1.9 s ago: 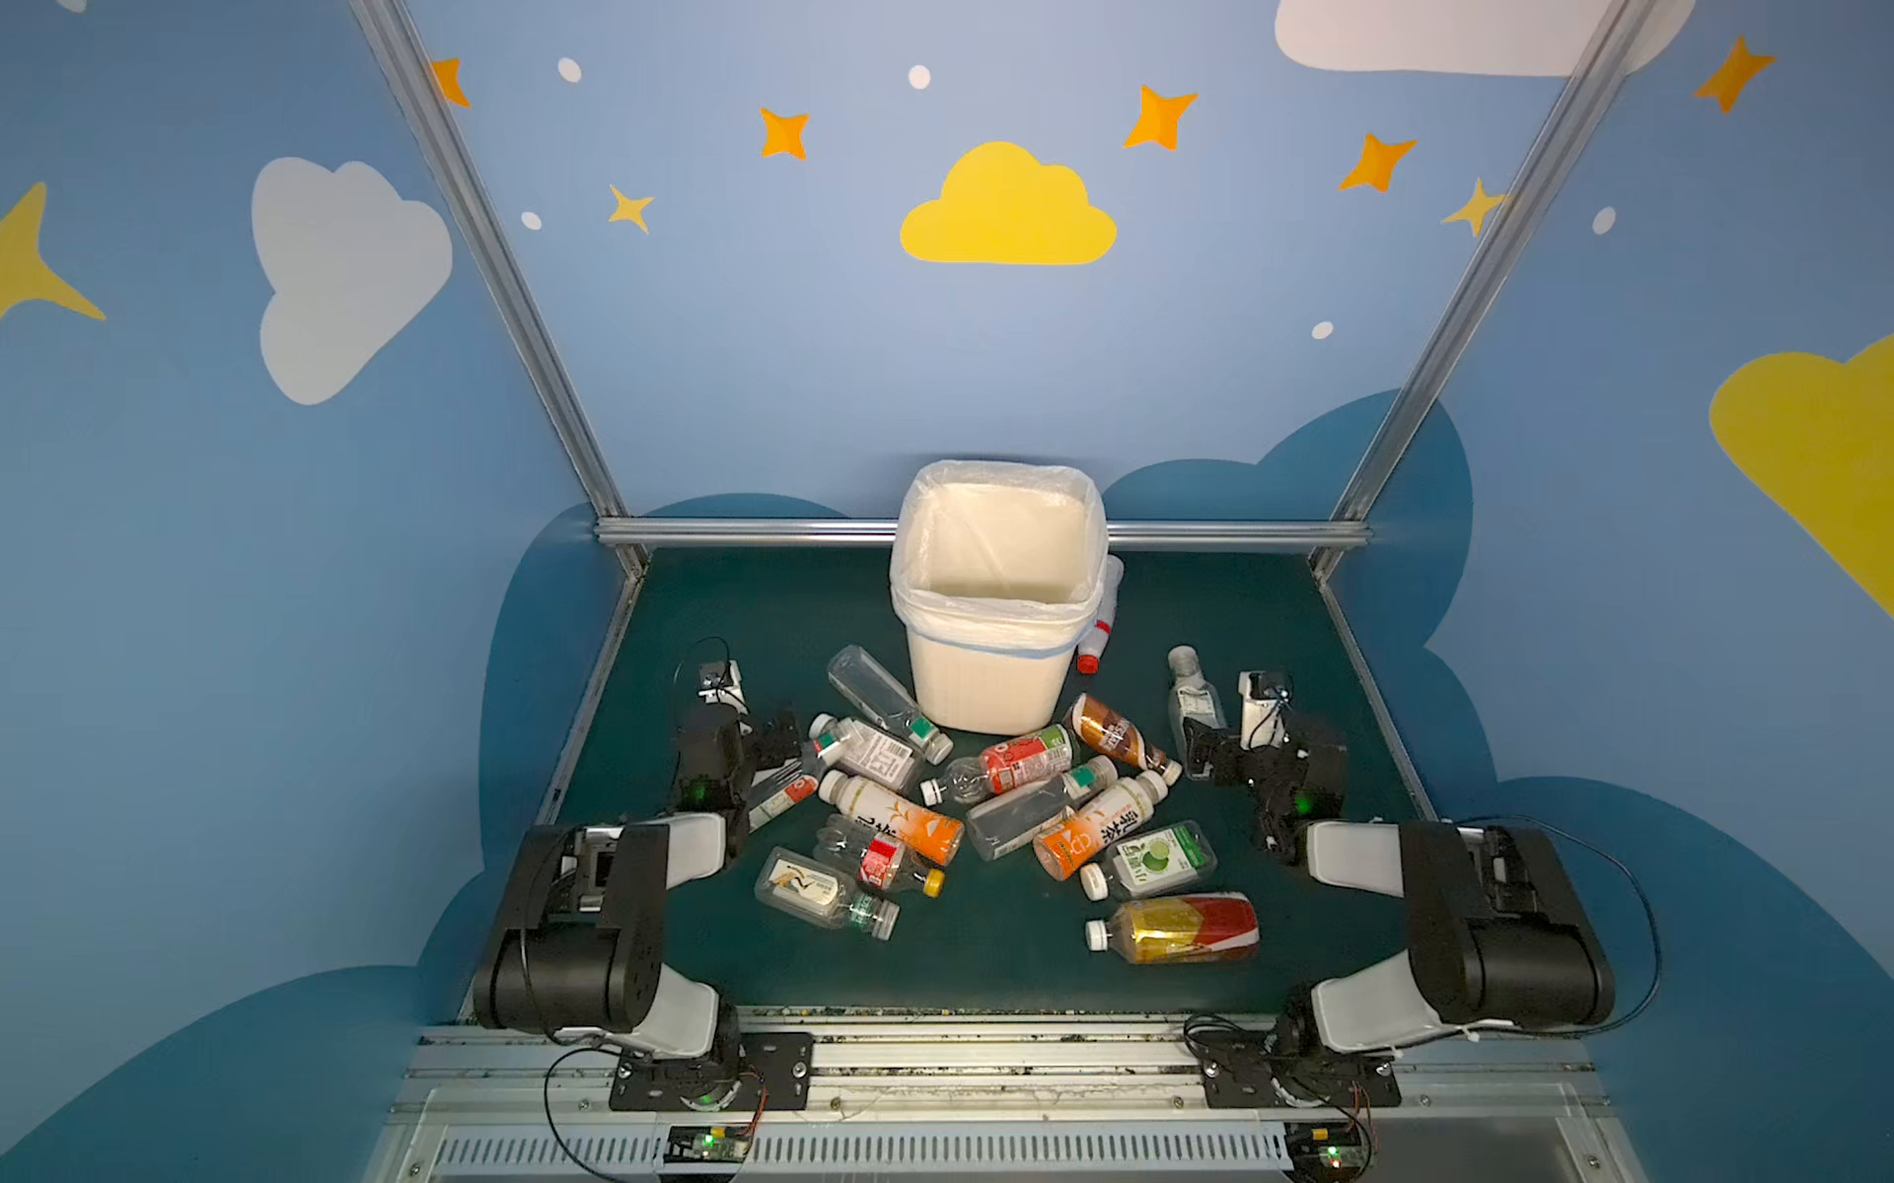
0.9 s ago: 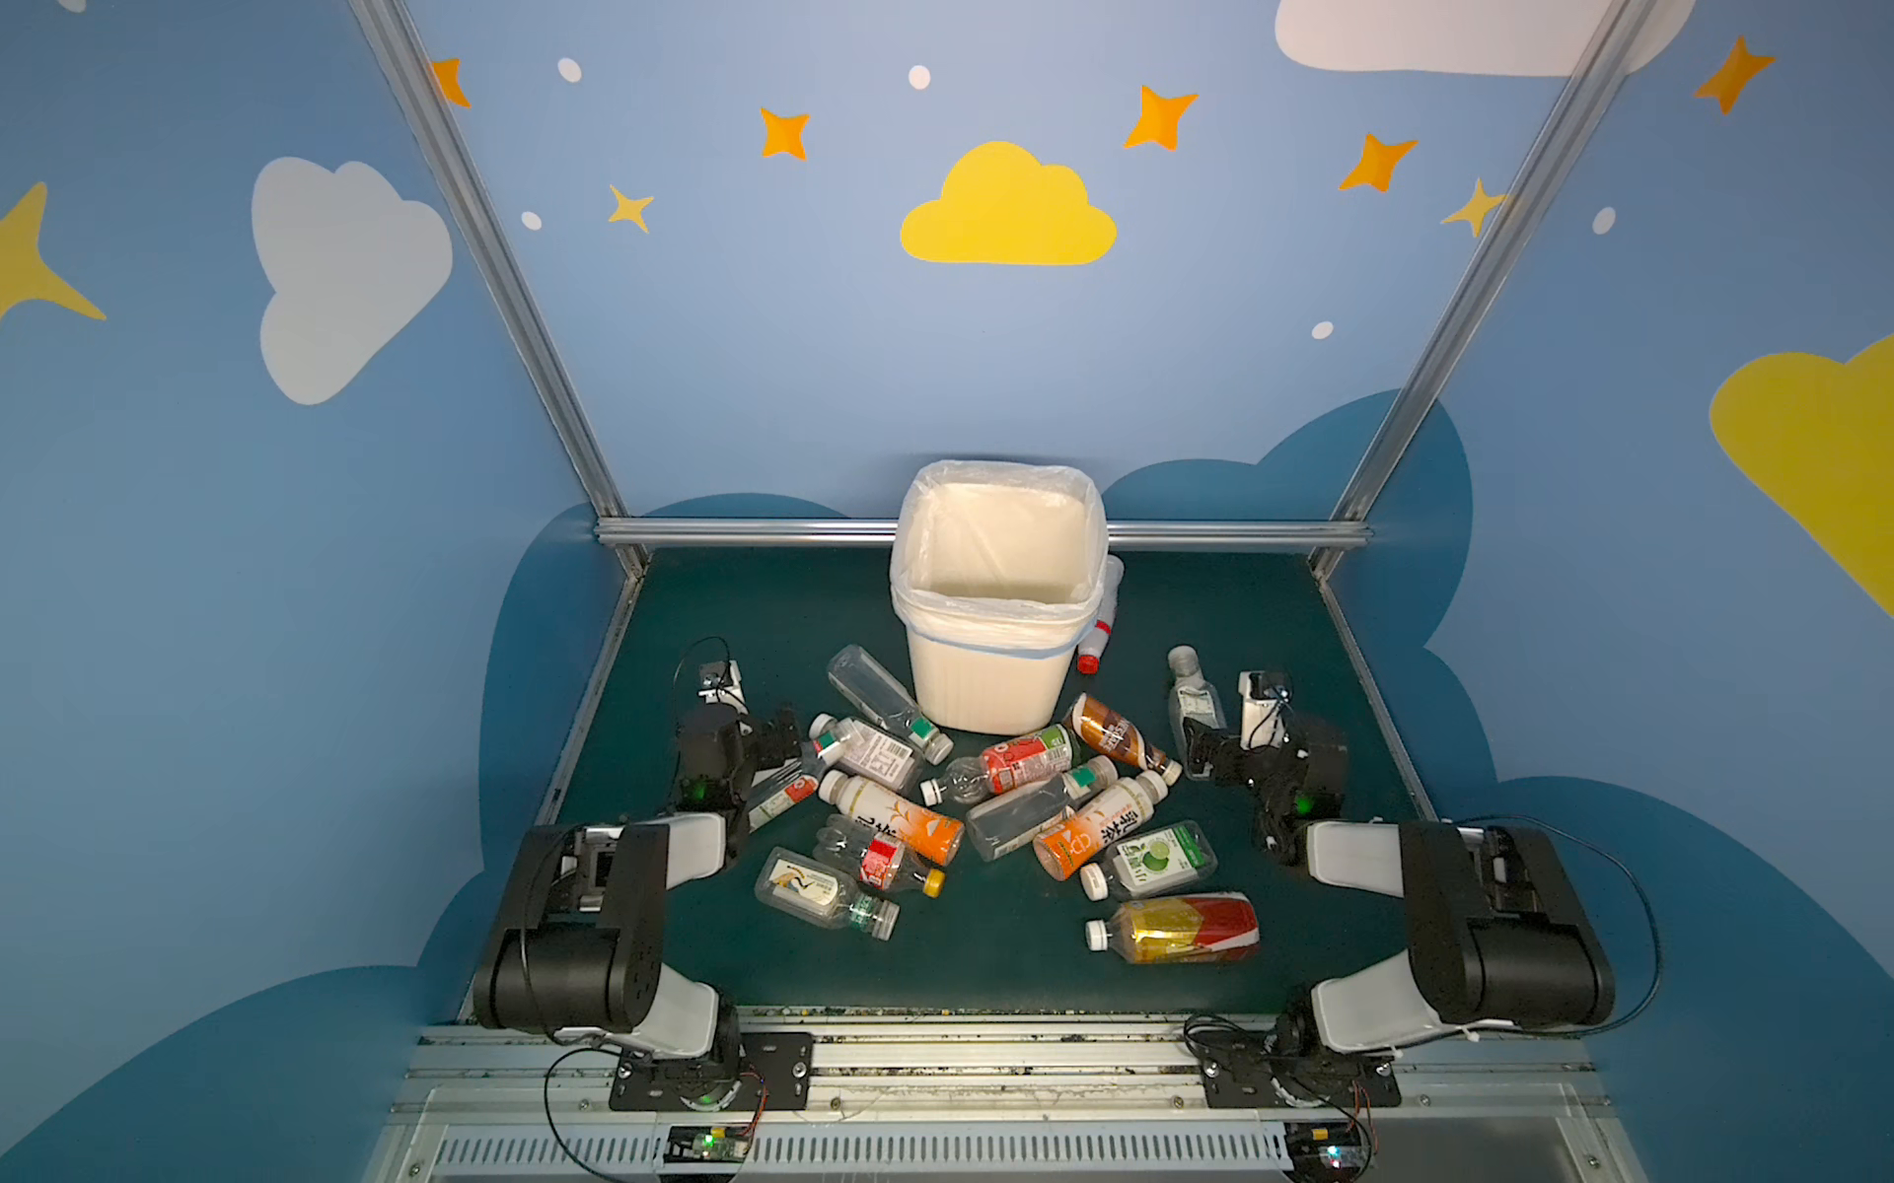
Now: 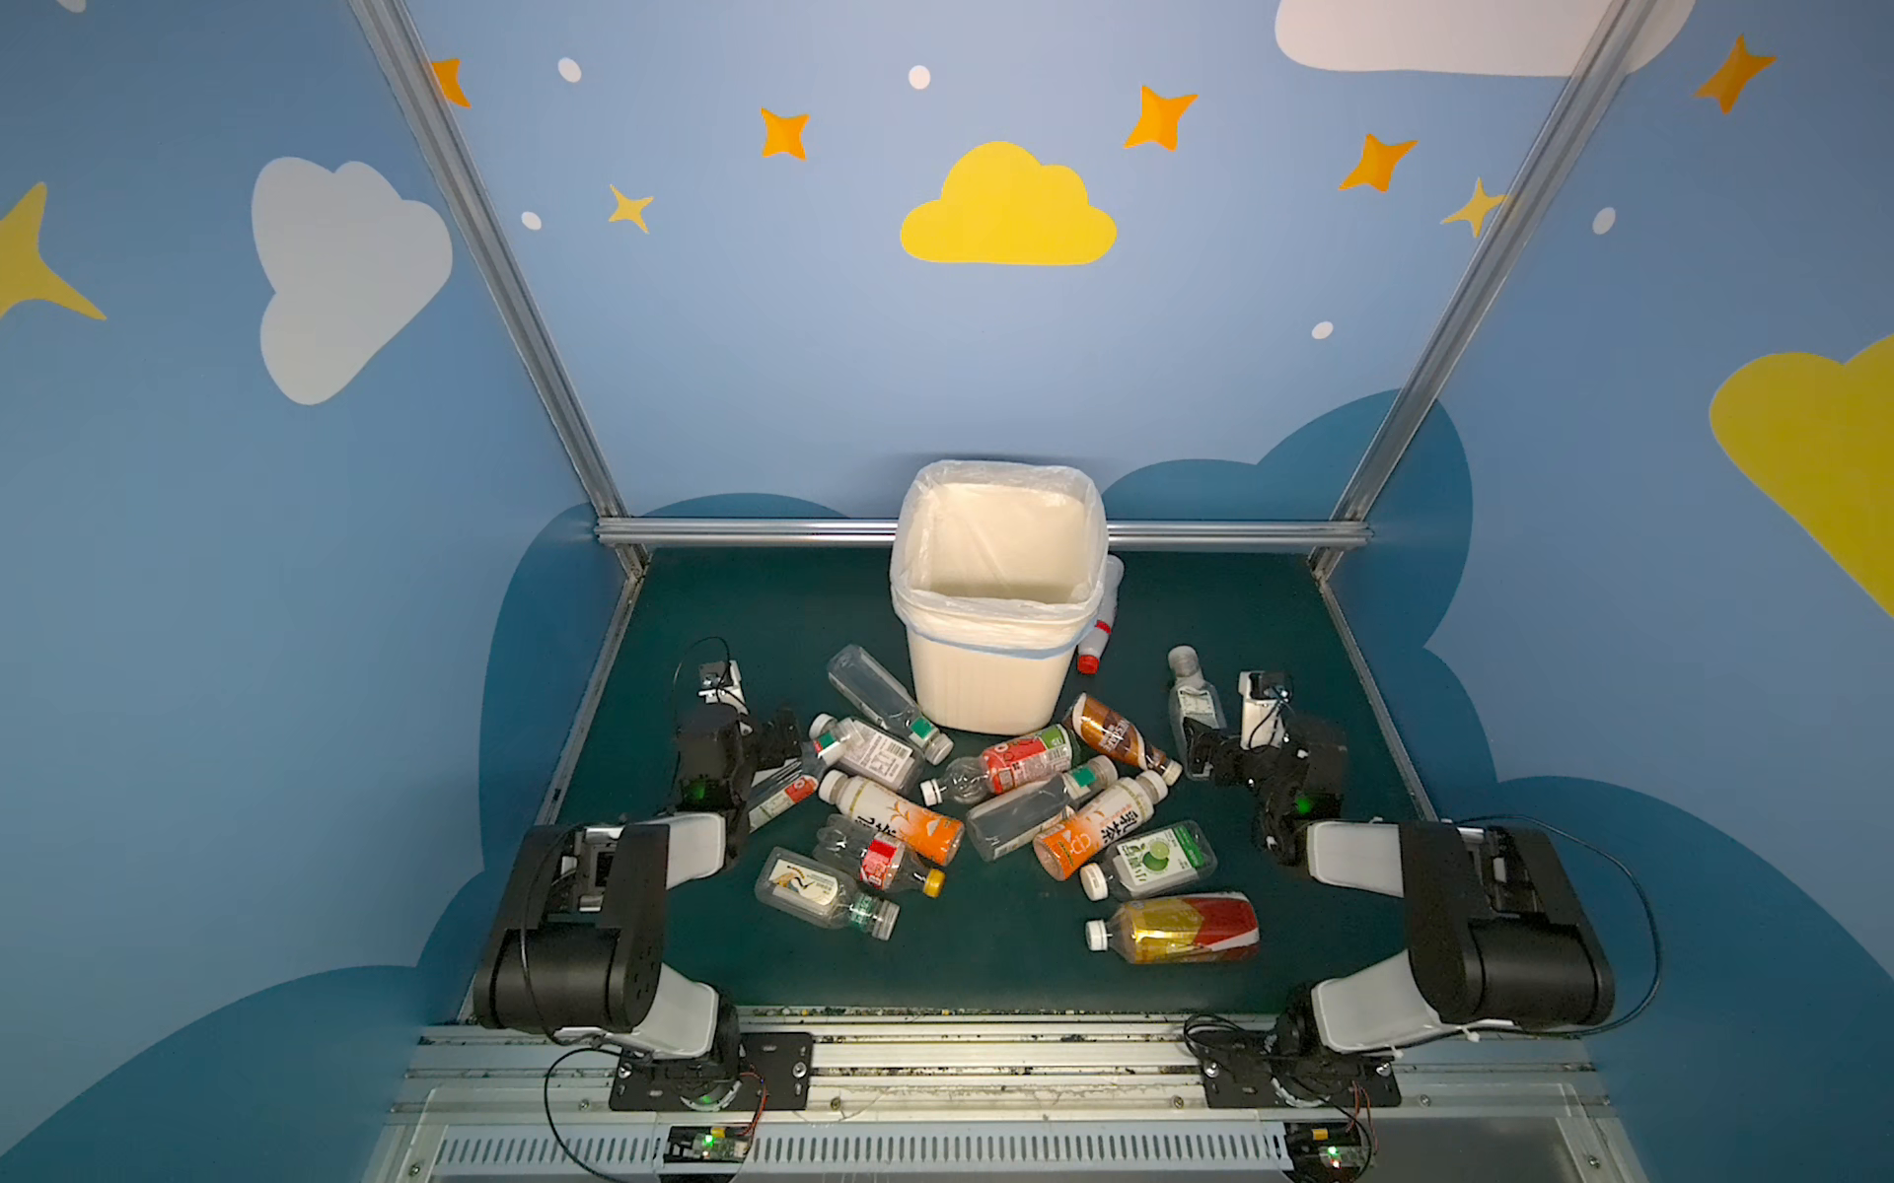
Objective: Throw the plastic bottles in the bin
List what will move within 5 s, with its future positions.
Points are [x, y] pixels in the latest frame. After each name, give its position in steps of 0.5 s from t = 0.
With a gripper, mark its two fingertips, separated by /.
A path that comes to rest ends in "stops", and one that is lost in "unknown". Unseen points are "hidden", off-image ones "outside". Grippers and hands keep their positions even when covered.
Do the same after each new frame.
clear square bottle with white cap: [1195, 713] [1195, 713] [1195, 713] [1195, 713] [1195, 713] [1195, 713] [1198, 710] [1204, 702] [1155, 530] [1000, 574] hidden
left gripper: [790, 713]/[796, 748] [790, 713]/[796, 748] [790, 713]/[796, 748] [768, 691]/[778, 734] [759, 687]/[776, 734] [768, 692]/[792, 742] [782, 689]/[801, 742] [795, 689]/[813, 745] [804, 686]/[819, 743] [808, 691]/[822, 744] [802, 716]/[814, 767]
right gripper: [1190, 725]/[1190, 769] [1190, 725]/[1190, 769] [1190, 725]/[1190, 769] [1219, 691]/[1215, 737] [1206, 687]/[1203, 733] [1181, 701]/[1186, 745] [1181, 693]/[1194, 740] [1194, 687]/[1201, 734] [1154, 562]/[1166, 612] [1102, 541]/[1125, 595] [1166, 678]/[1175, 732]

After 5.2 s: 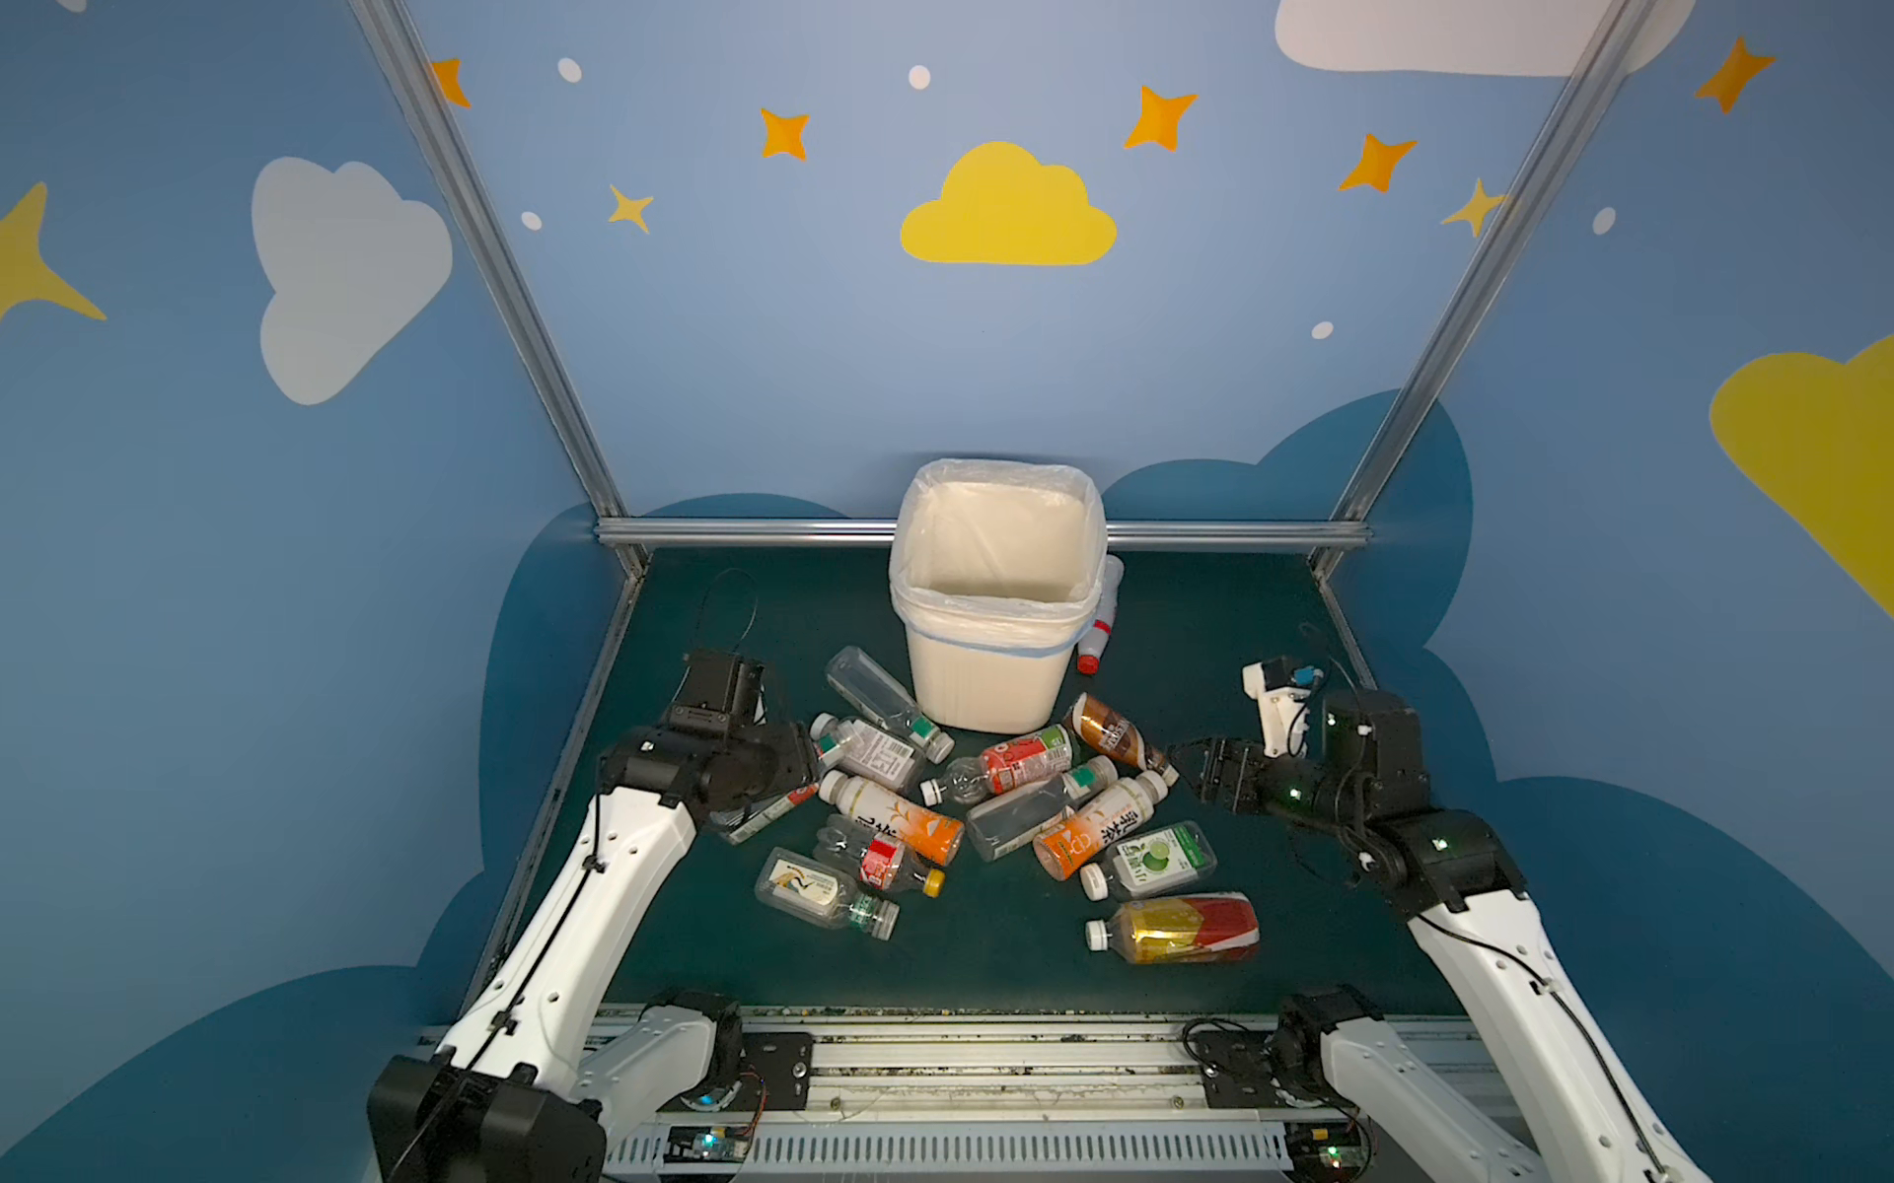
clear bottle with green neck label: [1036, 807] [1036, 807] [1036, 807] [1036, 807] [1036, 807] [1038, 806] [1039, 805] [1043, 807] [1044, 799] [1042, 784] [1085, 611]
left gripper: [799, 728]/[811, 778] [812, 731]/[814, 783] [858, 750]/[854, 803] [968, 789]/[947, 839] [1045, 802]/[1010, 849] [1056, 797]/[1022, 844] [1065, 792]/[1036, 839] [1059, 784]/[1058, 832] [1050, 776]/[1066, 820] [1039, 766]/[1062, 804] [1065, 635]/[1081, 679]
right gripper: [1195, 742]/[1199, 796] [1182, 747]/[1193, 800] [1162, 755]/[1178, 809] [1160, 757]/[1175, 813] [1173, 754]/[1184, 810] [1174, 754]/[1186, 810] [1175, 754]/[1187, 810] [1177, 754]/[1189, 810] [1182, 753]/[1193, 808] [1190, 751]/[1199, 804] [1203, 738]/[1205, 791]

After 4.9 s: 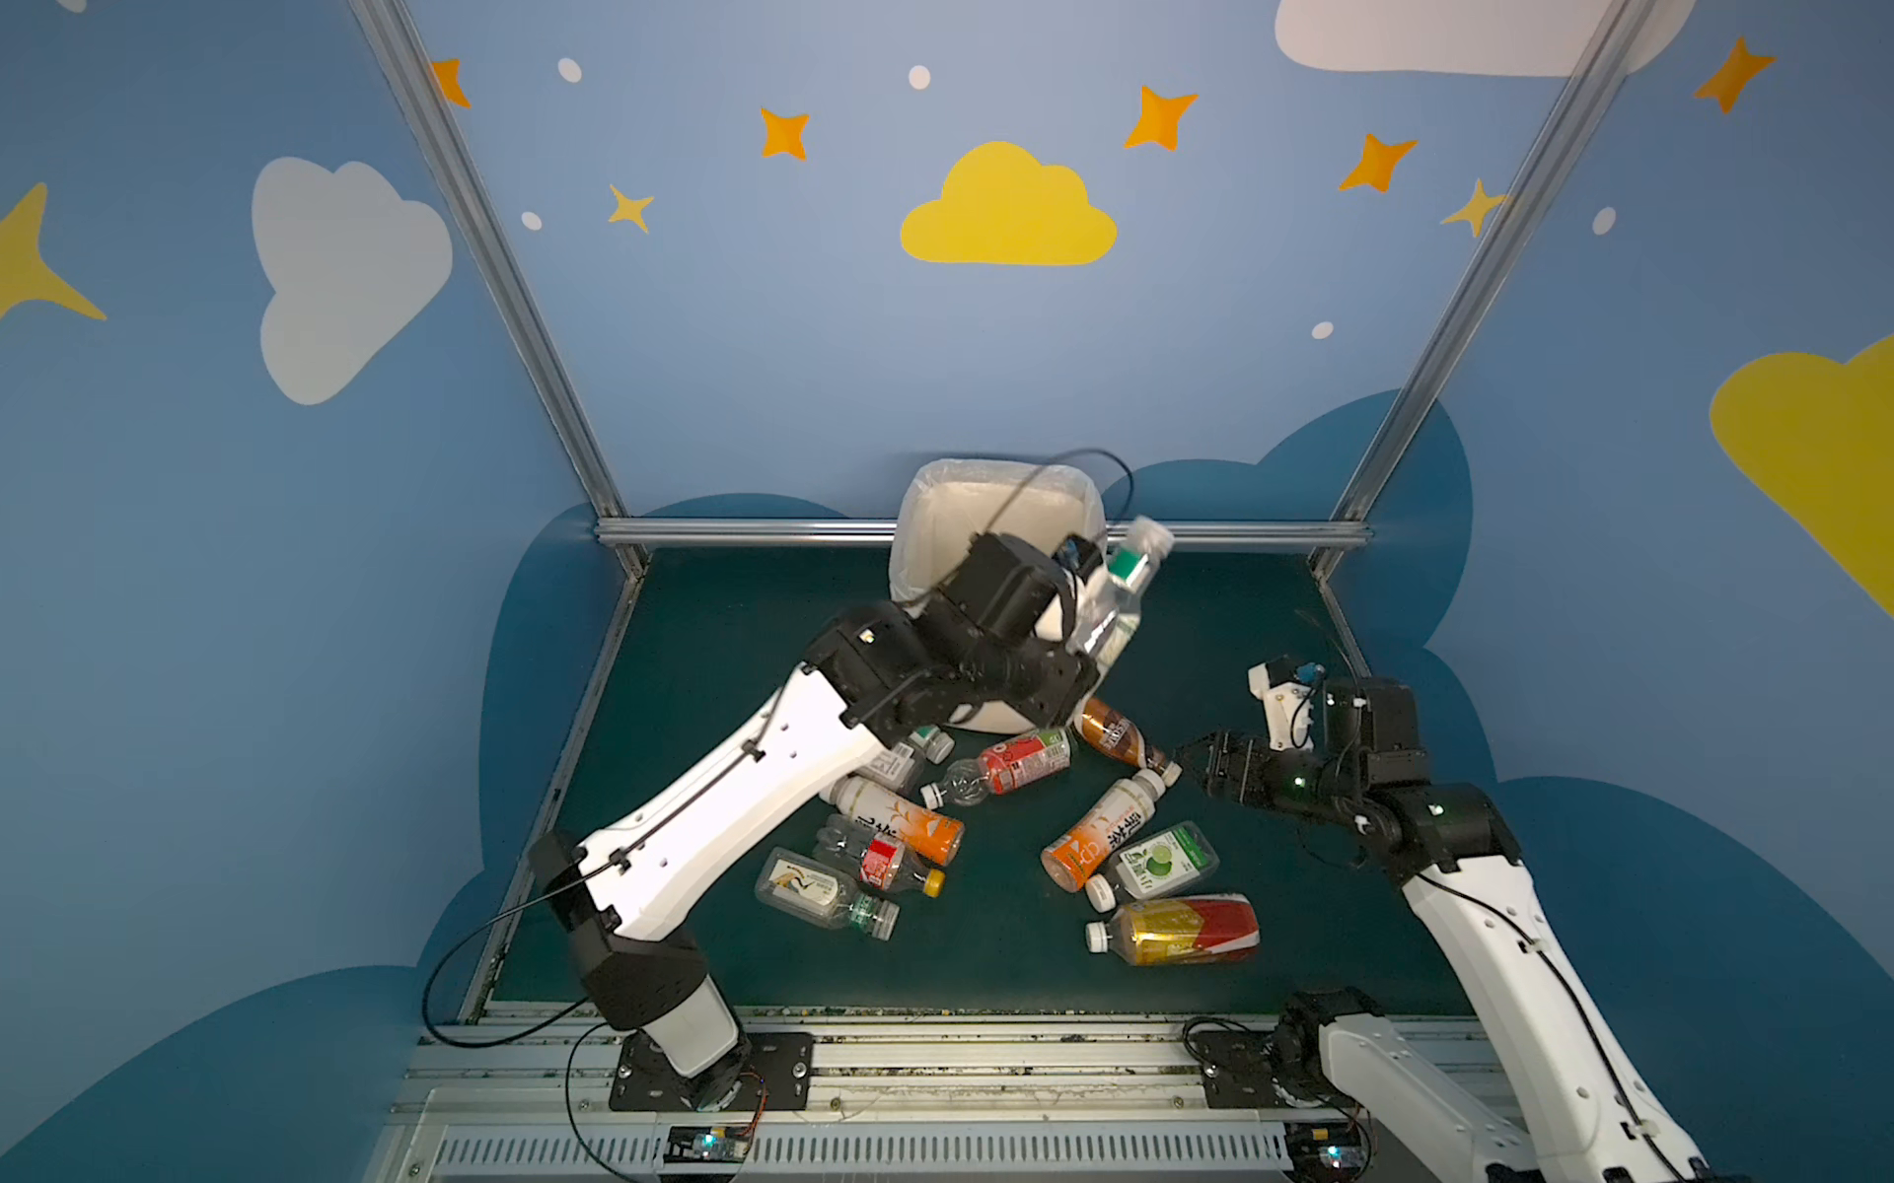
clear bottle with green neck label: [1101, 615] [981, 584] hidden [953, 580] stops
left gripper: [1065, 651]/[1086, 692] [1060, 536]/[1047, 593] [993, 638]/[976, 701] [923, 746]/[915, 804] [903, 766]/[903, 822] [870, 755]/[873, 816] [813, 741]/[819, 811] [787, 745]/[799, 819] stops
right gripper: [1202, 739]/[1204, 793] [1209, 726]/[1212, 782] [1209, 744]/[1212, 800] [1188, 785]/[1196, 841] [1139, 825]/[1160, 881] [1013, 833]/[1046, 877] [902, 840]/[938, 877] [862, 844]/[900, 880] [851, 843]/[888, 882] stops

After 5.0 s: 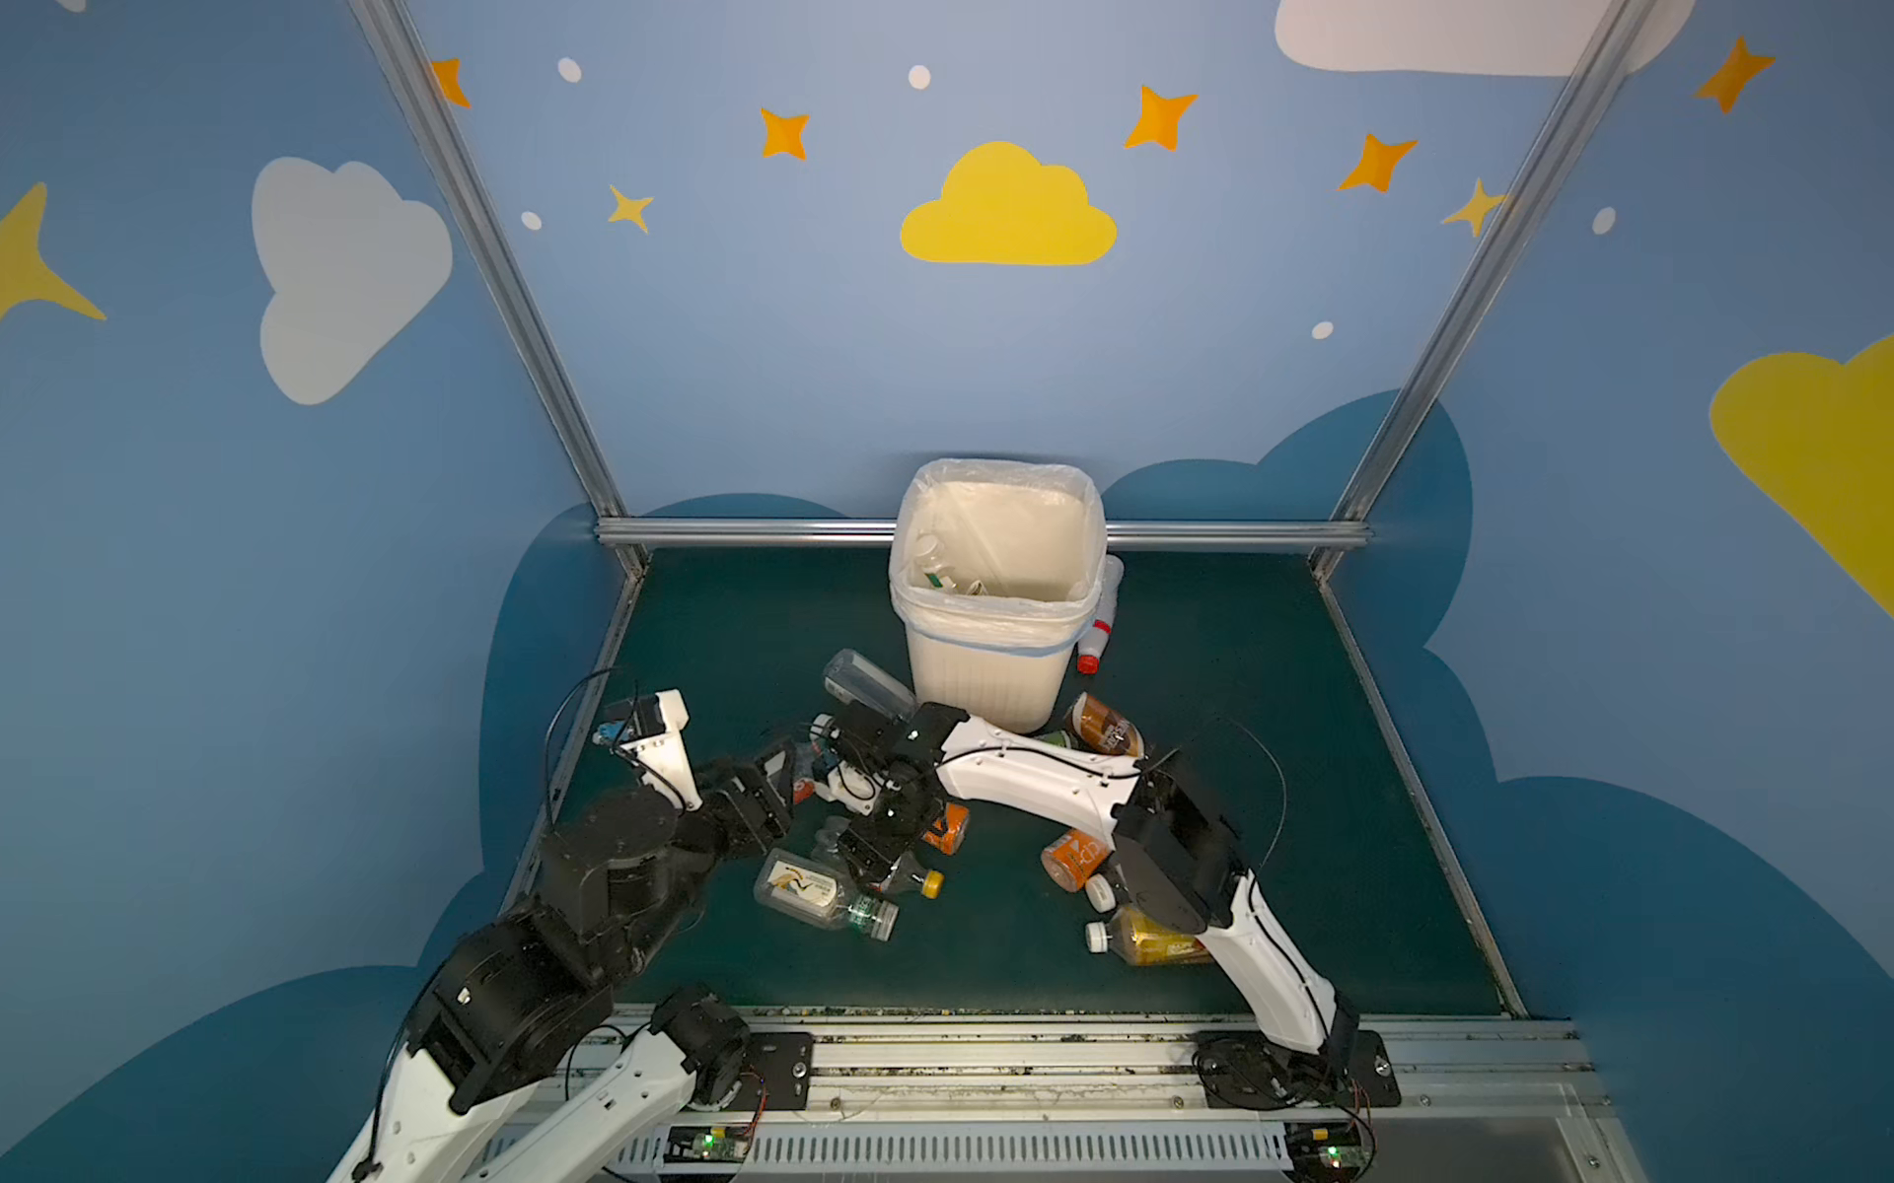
red-label bottle with yellow cap: [876, 858] [877, 838] [909, 721] [991, 565] hidden hidden hidden hidden hidden hidden hidden
left gripper: [778, 751]/[790, 825] [786, 746]/[797, 817] [800, 734]/[807, 808] [826, 740]/[824, 811] [862, 783]/[852, 845] [876, 804]/[866, 870] [832, 797]/[829, 865] [797, 790]/[805, 859] [773, 788]/[792, 859] [763, 793]/[785, 864] [758, 796]/[781, 867]
right gripper: [849, 846]/[882, 884] [858, 826]/[882, 863] [894, 698]/[921, 741] [997, 533]/[1030, 580] [1100, 642]/[1129, 694] [1076, 782]/[1105, 828] [924, 871]/[961, 909] [840, 898]/[878, 933] [811, 895]/[849, 931] [802, 892]/[838, 928] [803, 887]/[835, 923]

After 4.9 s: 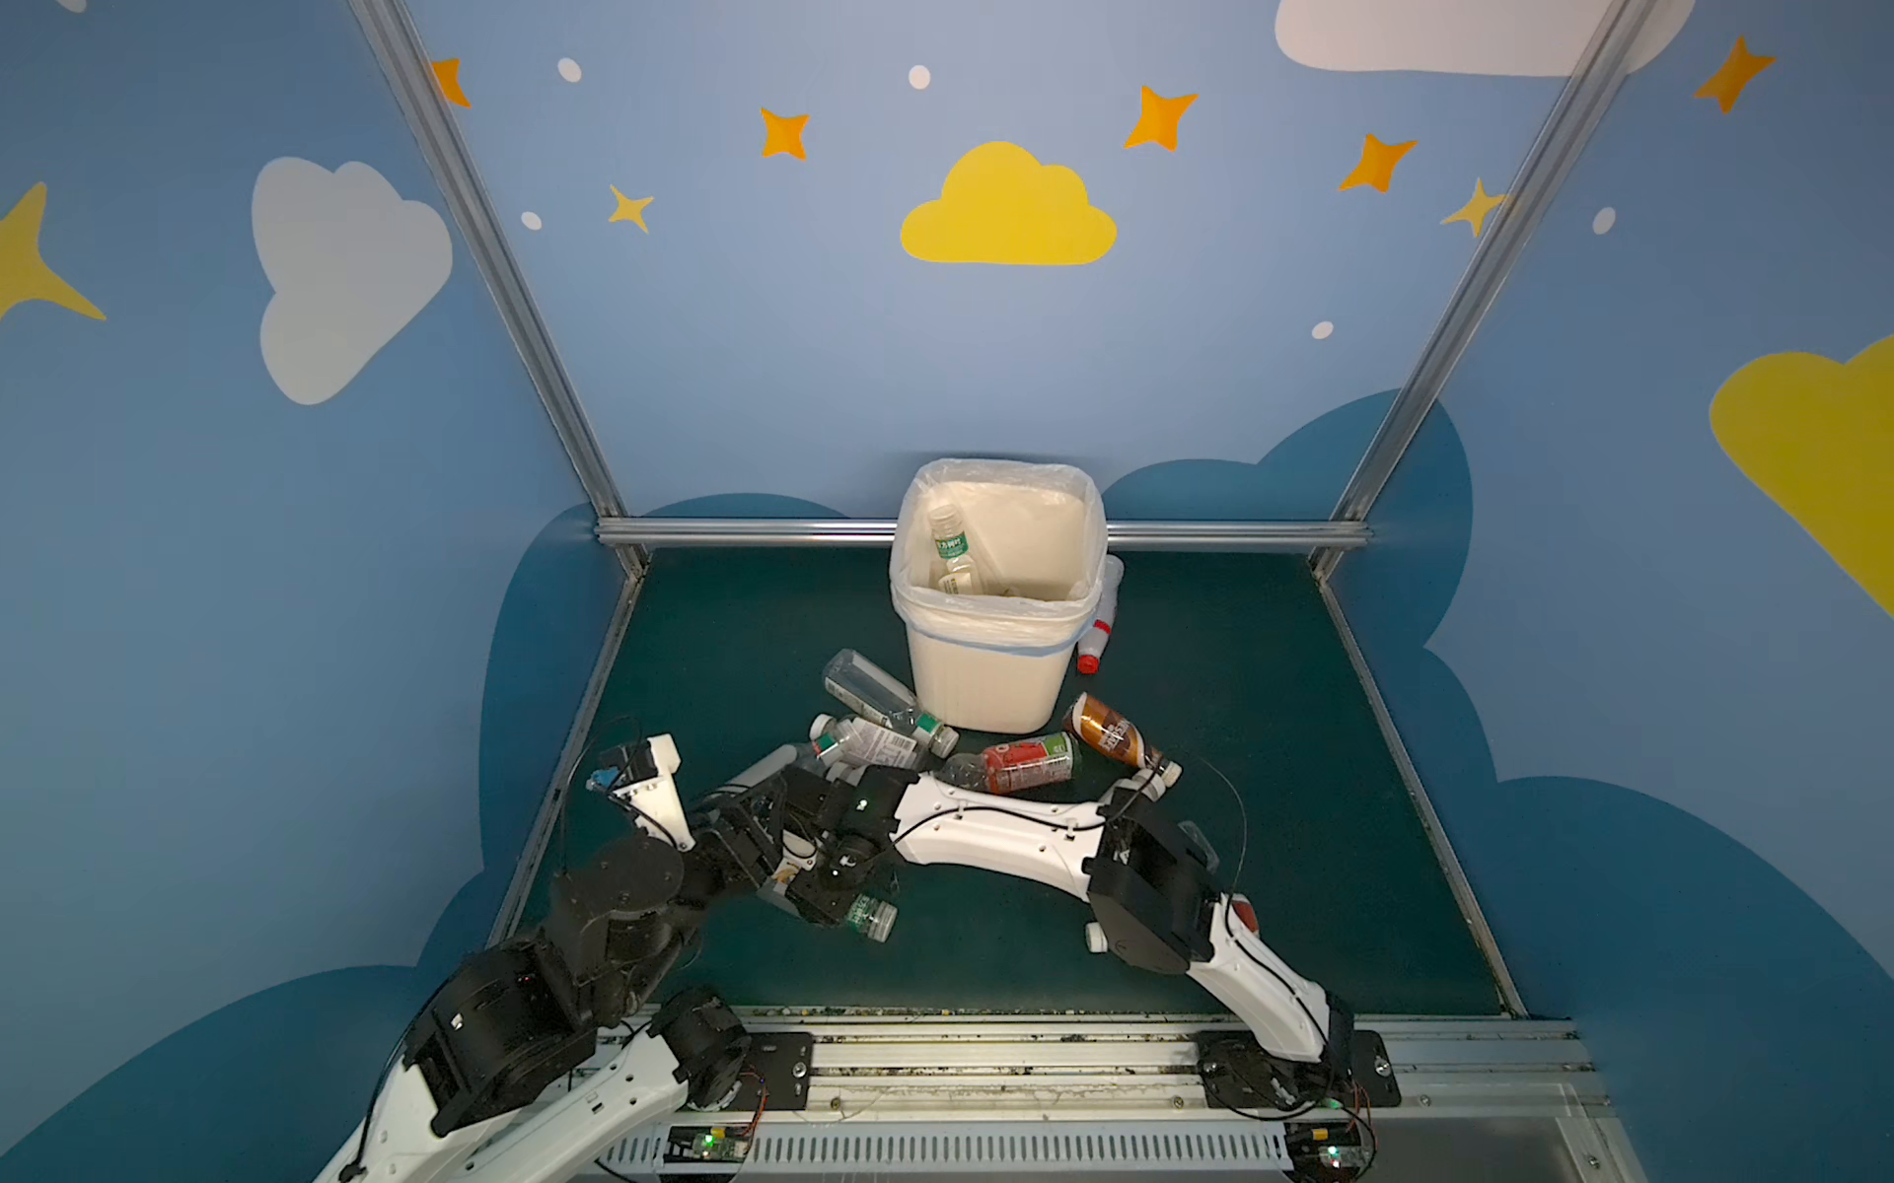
clear bottle with cream picture label: [823, 893] [850, 818] [900, 565] hidden hidden hidden hidden hidden hidden hidden hidden
left gripper: [758, 796]/[781, 867] [769, 792]/[787, 864] [808, 781]/[812, 853] [838, 796]/[834, 861] [929, 804]/[912, 867] [1089, 793]/[1056, 837] [1101, 790]/[1093, 832] [1114, 788]/[1130, 827] [1118, 787]/[1145, 825] [1110, 791]/[1143, 827] [1086, 793]/[1125, 825]
right gripper: [799, 890]/[832, 926] [828, 822]/[860, 859] [915, 593]/[954, 639] [1065, 589]/[1092, 639] [1151, 742]/[1172, 796] [1199, 754]/[1204, 810] [1205, 753]/[1209, 808] [1211, 752]/[1214, 805] [1214, 751]/[1217, 804] [1224, 747]/[1223, 802] [1237, 745]/[1234, 801]

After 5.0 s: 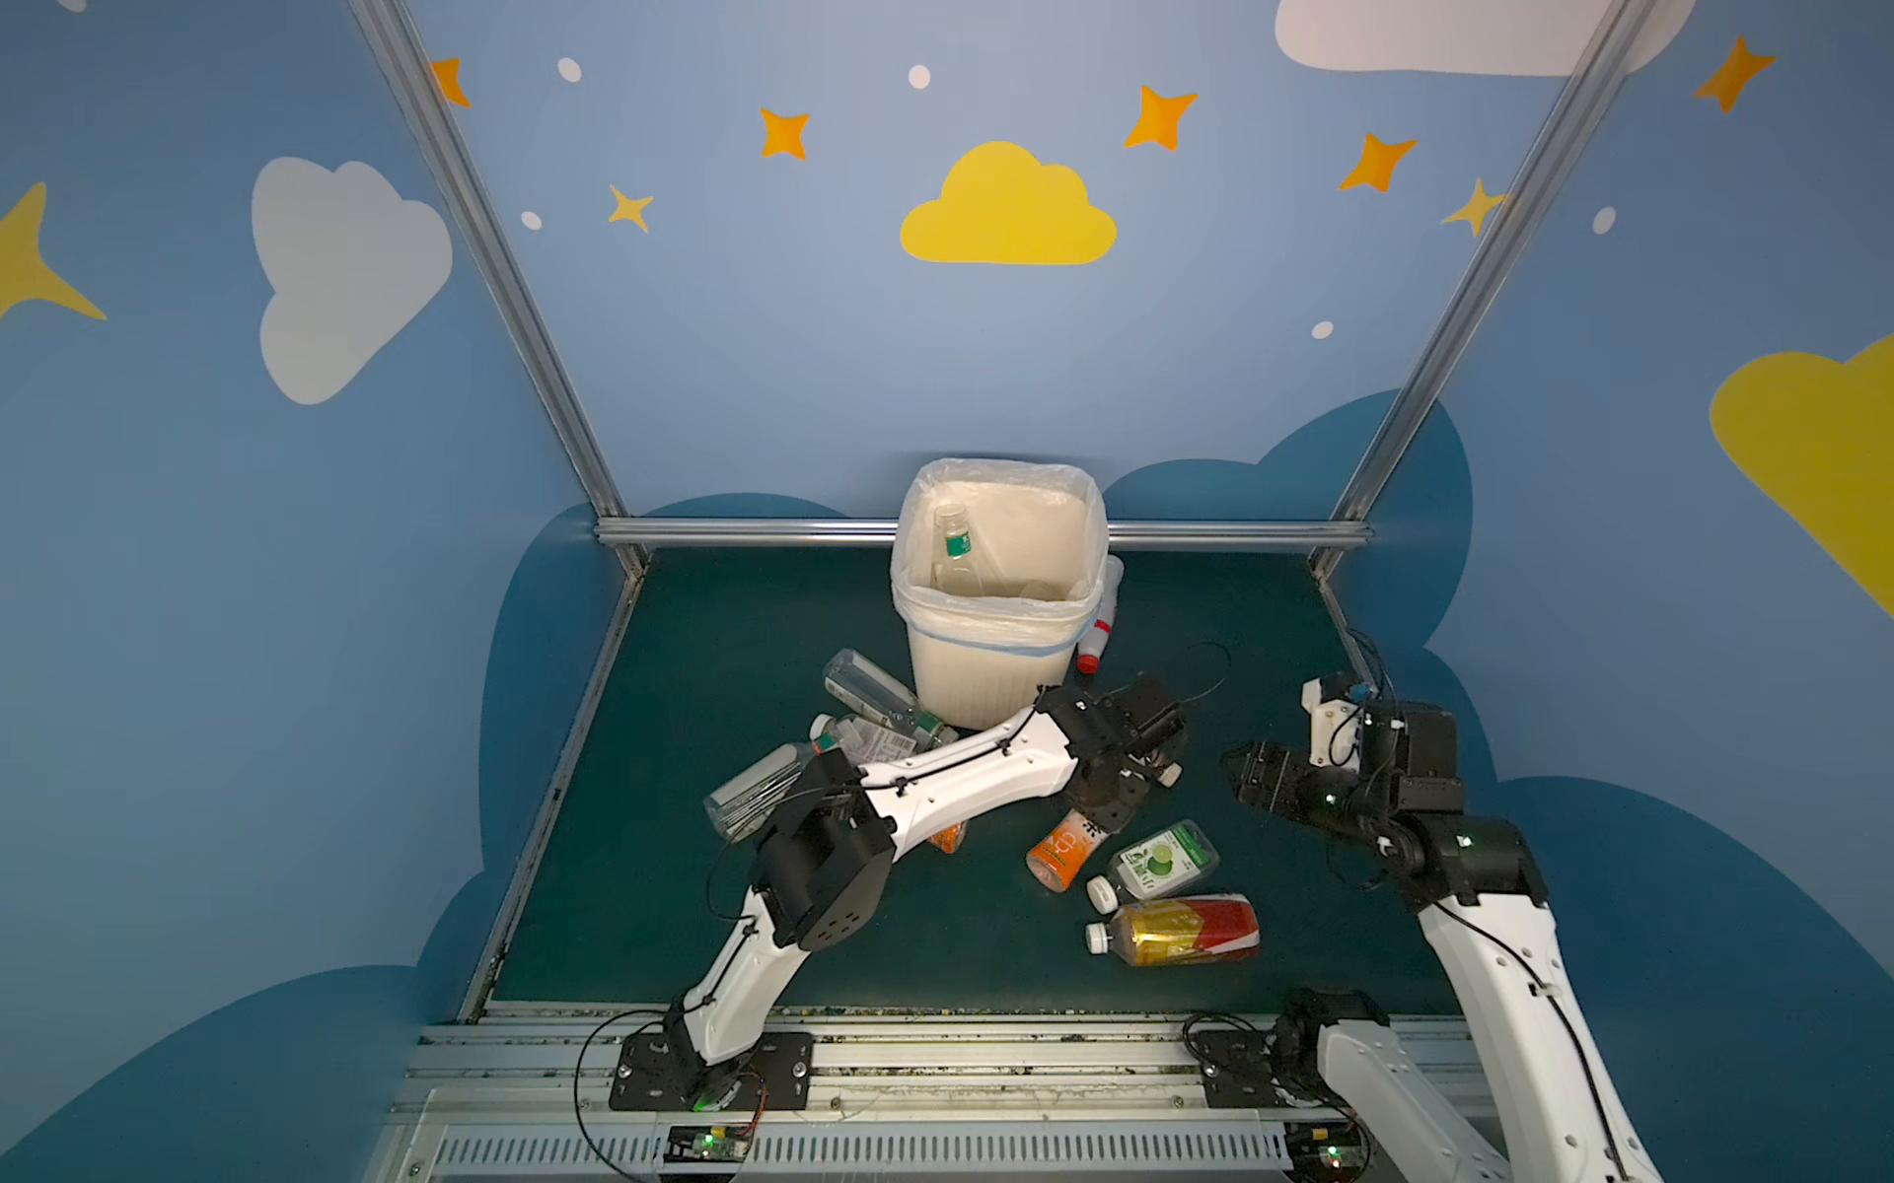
orange and white bottle: [1086, 825] [1092, 831] [1092, 834] [1109, 720] [1128, 597] [1139, 523] hidden [1006, 597] stops
left gripper: [1086, 793]/[1125, 825] [1086, 799]/[1127, 831] [1080, 810]/[1122, 843] [1095, 708]/[1136, 740] [1112, 598]/[1151, 629] [1128, 556]/[1143, 594] [1145, 615]/[1101, 674] [1077, 786]/[1042, 831] [1181, 890]/[1127, 934] [1198, 914]/[1147, 955] [1216, 937]/[1166, 976]
right gripper: [1237, 745]/[1234, 801] [1249, 739]/[1243, 799] [1249, 739]/[1243, 799] [1254, 730]/[1246, 789] [1260, 719]/[1250, 778] [1263, 713]/[1251, 772] [1261, 713]/[1249, 772] [1243, 725]/[1234, 781] [1234, 733]/[1228, 790] stops

